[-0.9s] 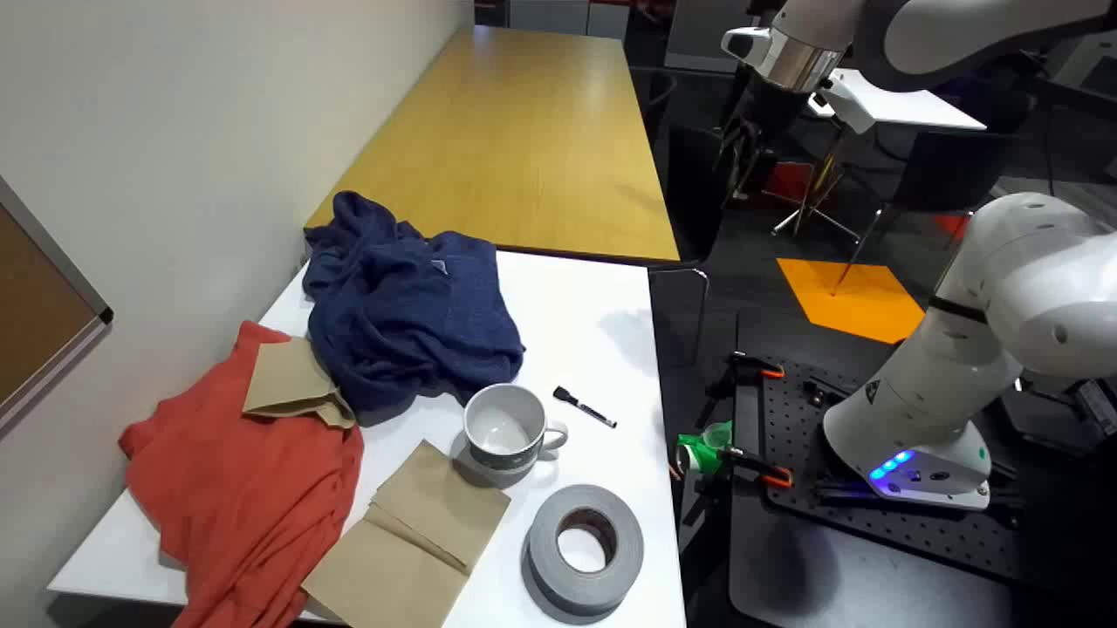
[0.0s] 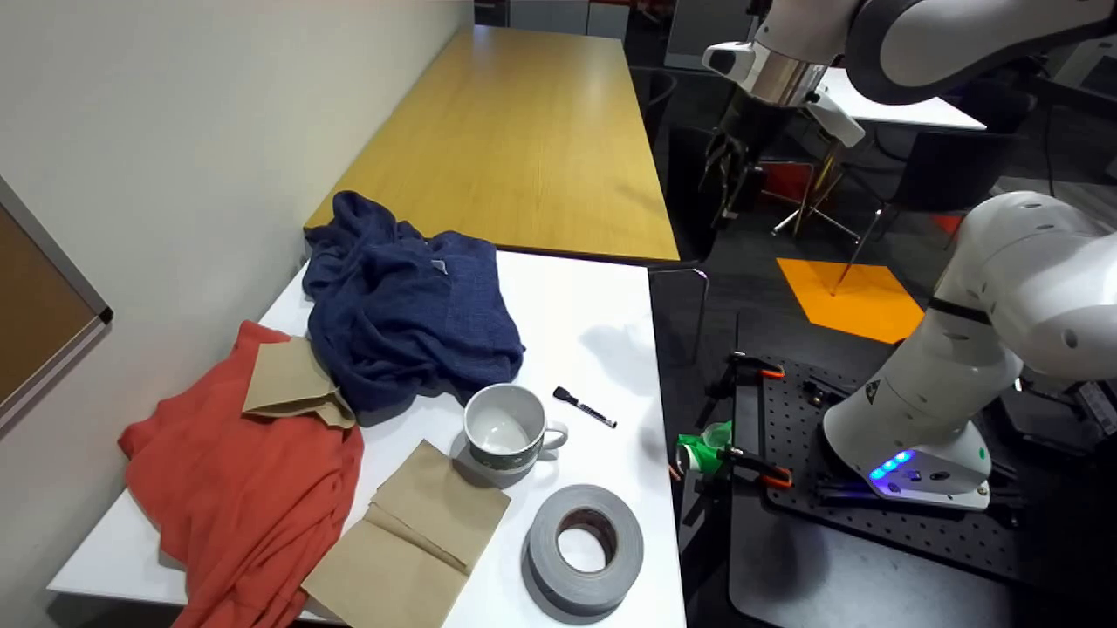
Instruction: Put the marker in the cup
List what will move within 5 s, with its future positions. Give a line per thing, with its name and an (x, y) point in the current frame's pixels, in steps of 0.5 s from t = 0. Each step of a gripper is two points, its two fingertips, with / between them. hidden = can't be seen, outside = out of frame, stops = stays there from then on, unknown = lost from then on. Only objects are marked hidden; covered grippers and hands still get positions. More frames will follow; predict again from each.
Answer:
gripper: (703, 192)/(716, 226) (667, 238)/(677, 276) (633, 288)/(633, 330) (621, 310)/(618, 352) (620, 319)/(616, 361) (605, 346)/(594, 388) (593, 356)/(577, 396) (591, 372)/(574, 412) (589, 379)/(571, 418) (582, 390)/(572, 411) (572, 396)/(570, 401)

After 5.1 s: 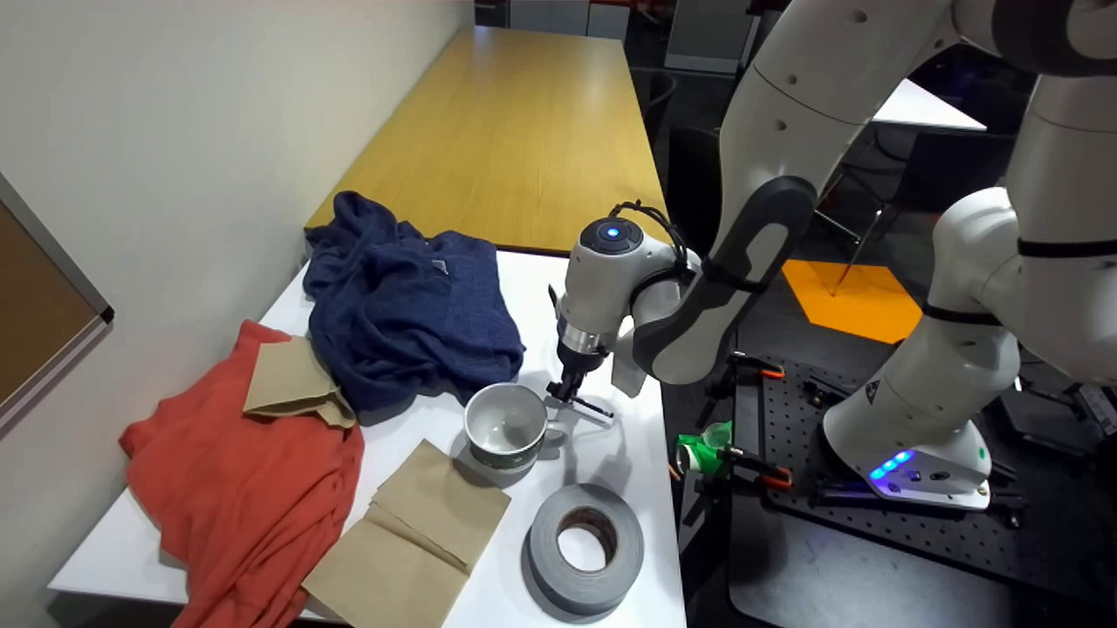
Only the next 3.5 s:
black marker: (579, 401) (557, 355) (541, 361) (526, 369) (512, 380) (508, 404) (504, 415) (501, 426)
gripper: (570, 393)/(568, 398) (546, 347)/(543, 352) (522, 332)/(519, 338) (510, 345)/(508, 351) (497, 375)/(495, 382) (489, 394)/(488, 401) (481, 396)/(482, 403) (482, 394)/(483, 421)

